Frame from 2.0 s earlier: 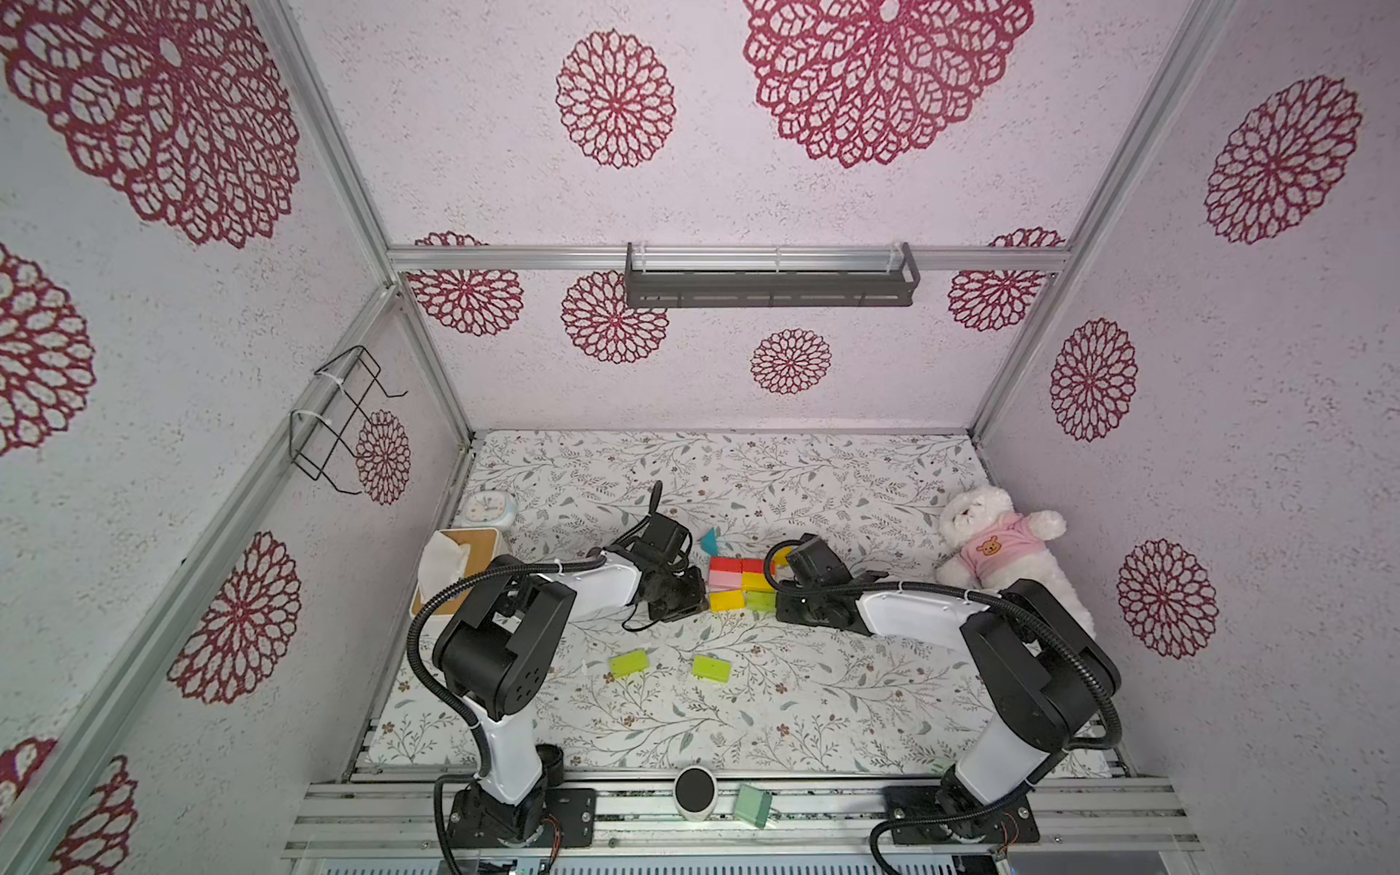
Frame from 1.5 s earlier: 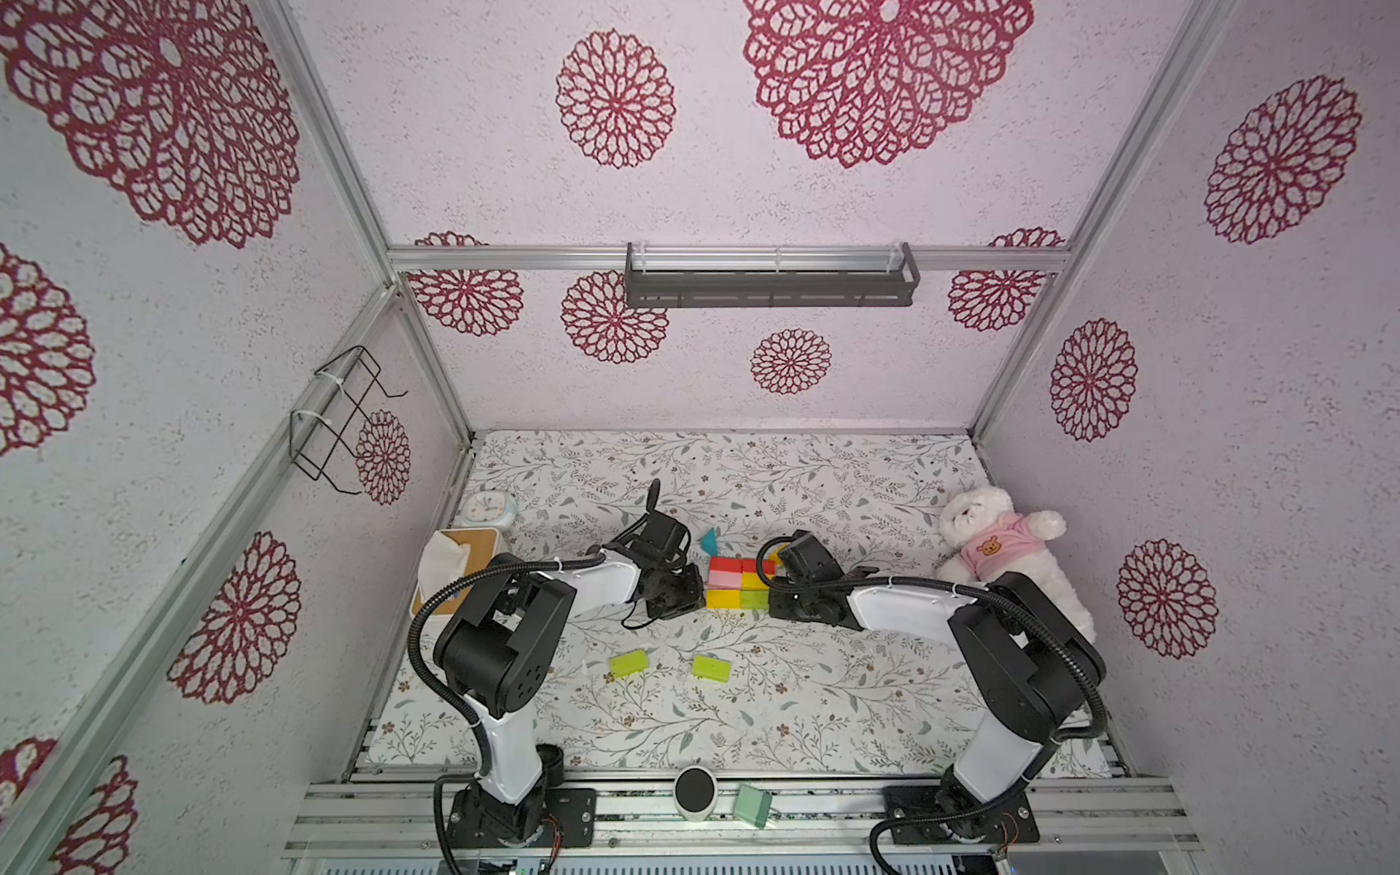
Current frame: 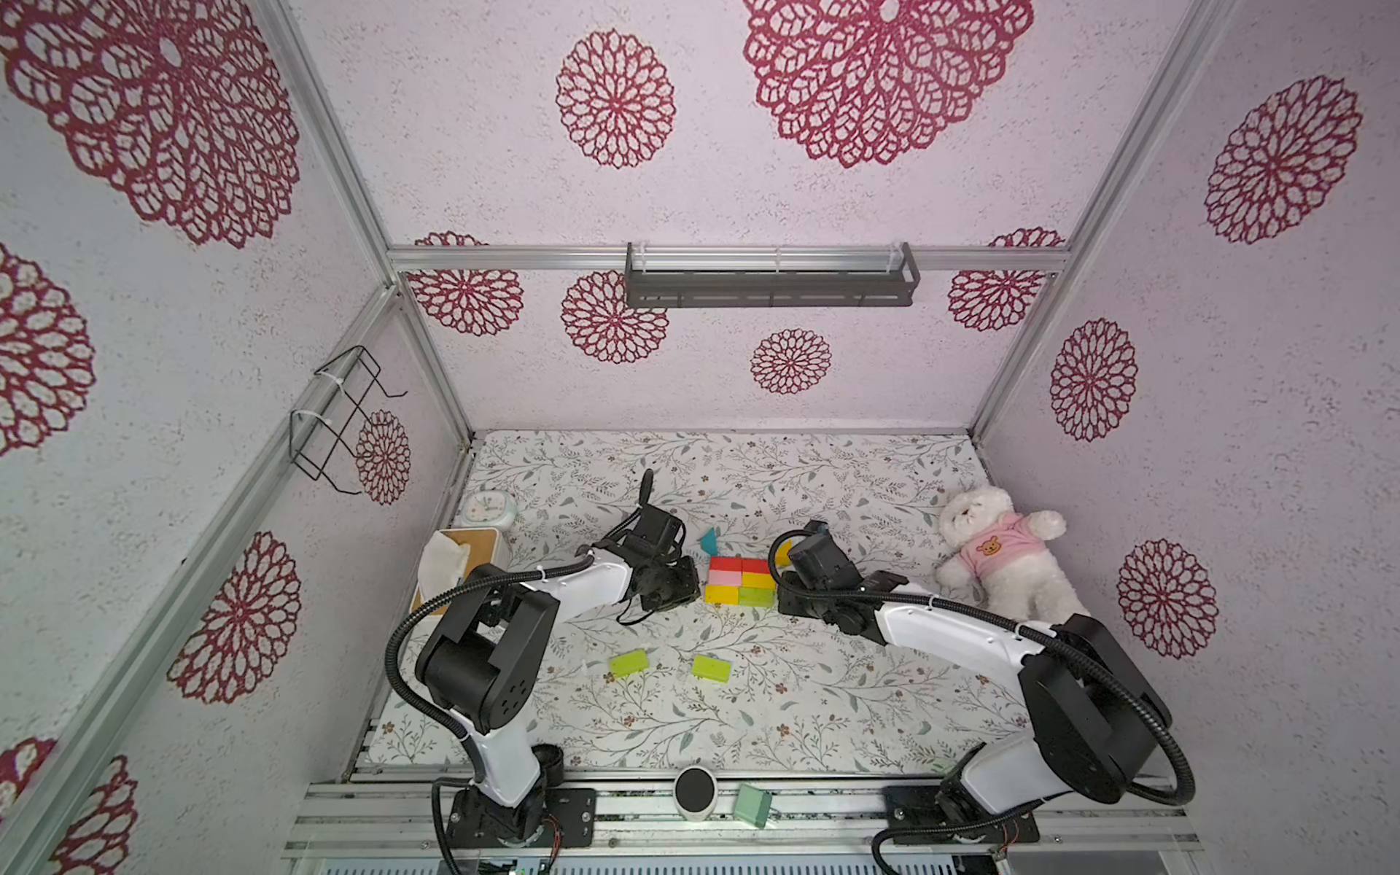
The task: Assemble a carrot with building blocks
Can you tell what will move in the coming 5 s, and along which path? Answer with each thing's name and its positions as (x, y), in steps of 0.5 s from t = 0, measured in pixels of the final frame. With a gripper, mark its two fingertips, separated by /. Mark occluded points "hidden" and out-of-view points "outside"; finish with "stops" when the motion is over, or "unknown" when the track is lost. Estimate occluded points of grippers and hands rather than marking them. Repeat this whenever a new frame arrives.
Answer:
lime green block: (711, 667) (711, 667) hidden hidden hidden hidden hidden hidden hidden (746, 610) (746, 610)
robot's left gripper: (692, 596)/(700, 594) (638, 598)/(649, 593) (615, 611)/(627, 605) (617, 611)/(630, 605) (617, 612)/(630, 606) (616, 614)/(628, 607) (615, 614)/(628, 608) (616, 614)/(628, 608) (616, 615)/(628, 608) (582, 598)/(602, 586) (554, 624)/(576, 608)
robot's right gripper: (777, 592)/(796, 595) (701, 652)/(739, 648) (693, 662)/(736, 660) (702, 667)/(736, 668) (731, 644)/(764, 646) (726, 615)/(758, 617) (727, 611)/(759, 613) (723, 608)/(760, 611) (727, 611)/(768, 613) (648, 650)/(690, 641) (613, 672)/(654, 654)

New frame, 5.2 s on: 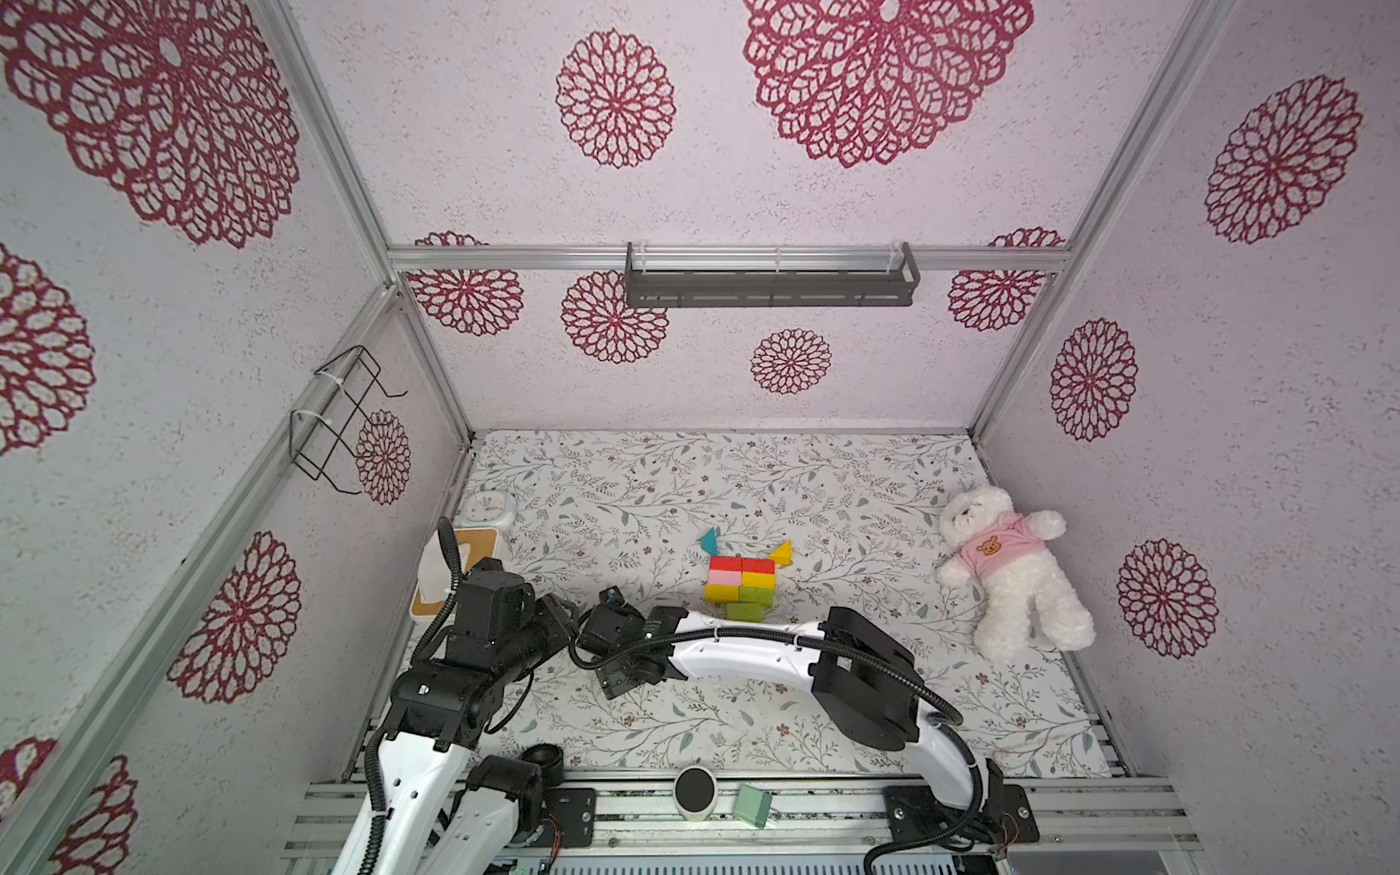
robot's left gripper: (554, 625)/(576, 609) (554, 624)/(576, 608) (566, 622)/(587, 606) (579, 612)/(599, 596) (581, 610)/(602, 595) (581, 611)/(602, 595) (594, 606)/(615, 592) (606, 603)/(626, 589) stops
robot's right gripper: (609, 674)/(650, 654) (615, 675)/(647, 658) (670, 669)/(703, 659) (732, 648)/(766, 645) (732, 631)/(767, 631) (727, 634)/(766, 633) (747, 627)/(776, 628) (755, 655)/(761, 655) (743, 644)/(750, 644) (748, 645)/(755, 645) (758, 645)/(766, 645)

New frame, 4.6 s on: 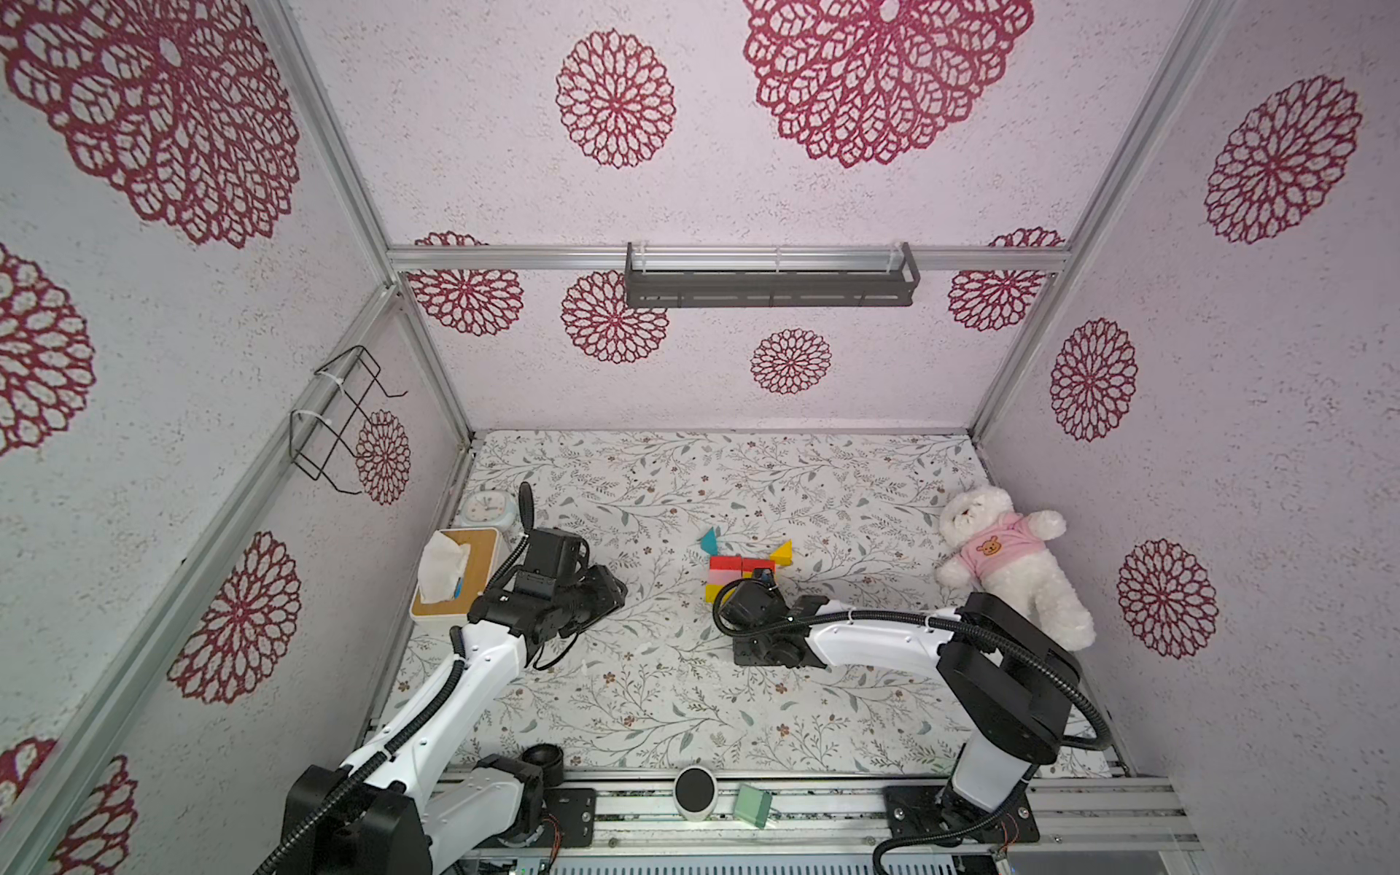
robot's left gripper: (606, 603)/(627, 590) (607, 604)/(627, 591) (611, 605)/(631, 591) (617, 606)/(637, 594) (671, 622)/(681, 618) (713, 616)/(715, 615) (719, 624)/(720, 624) (722, 627)/(723, 627) (695, 591)/(696, 591) stops
robot's right gripper: (750, 645)/(757, 646) (758, 644)/(767, 644) (754, 639)/(762, 639) (752, 637)/(760, 637) (793, 610)/(802, 613) (795, 608)/(804, 610) (794, 612)/(803, 614) (793, 613)/(801, 615) (795, 610)/(803, 612) (793, 597)/(800, 599) (794, 596)/(801, 598)

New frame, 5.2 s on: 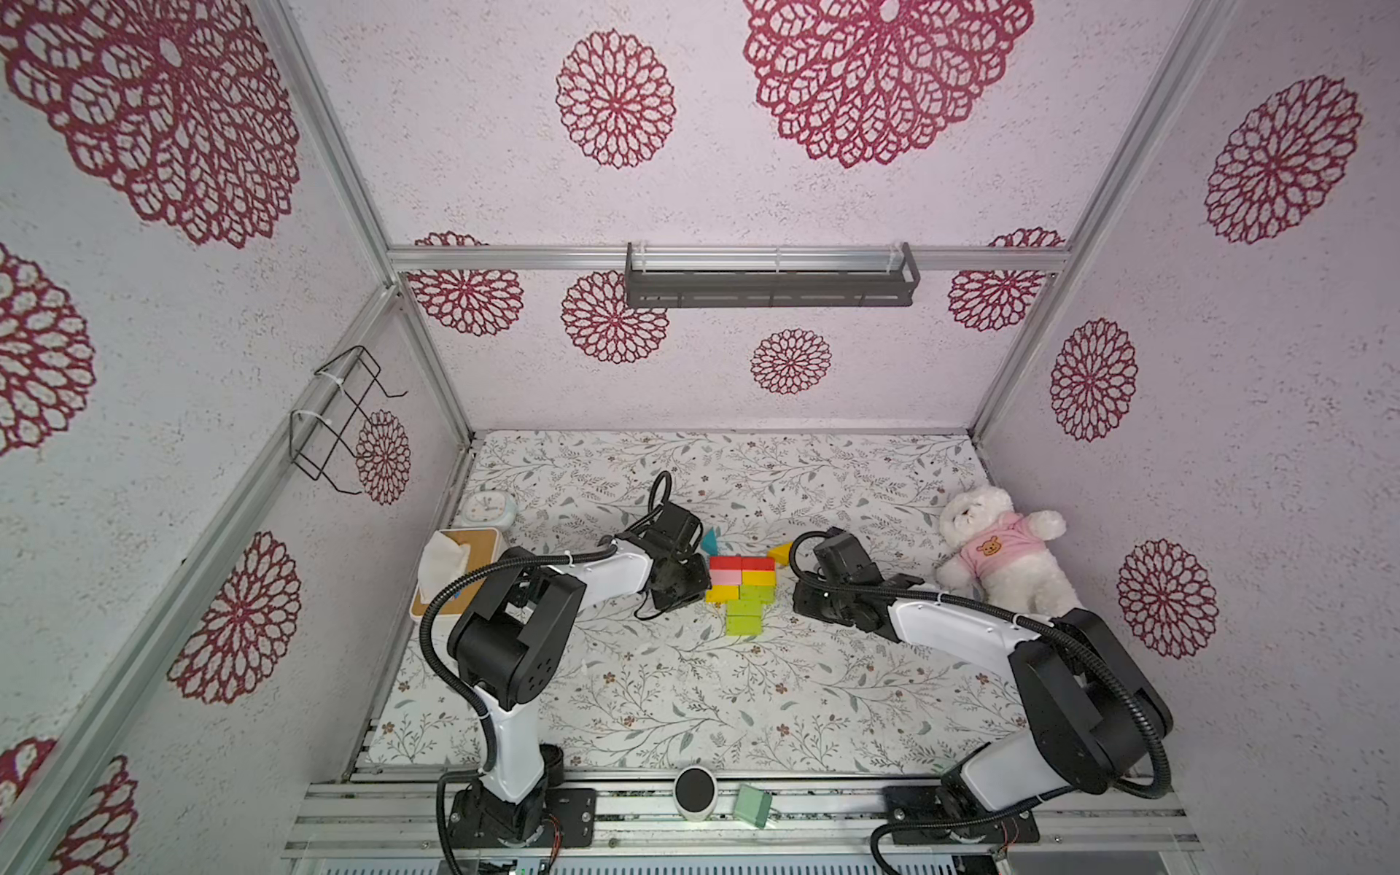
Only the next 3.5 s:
robot's left gripper: (702, 595)/(703, 595) (704, 594)/(706, 593) (687, 584)/(690, 583) (627, 541)/(661, 528) (500, 549)/(557, 530) (464, 562)/(518, 542) (471, 550)/(524, 533) (474, 550)/(527, 533)
robot's right gripper: (794, 596)/(801, 599) (797, 601)/(804, 603) (809, 590)/(817, 593) (839, 551)/(881, 566) (924, 553)/(981, 573) (924, 564)/(981, 576) (933, 557)/(991, 570) (907, 552)/(962, 560)

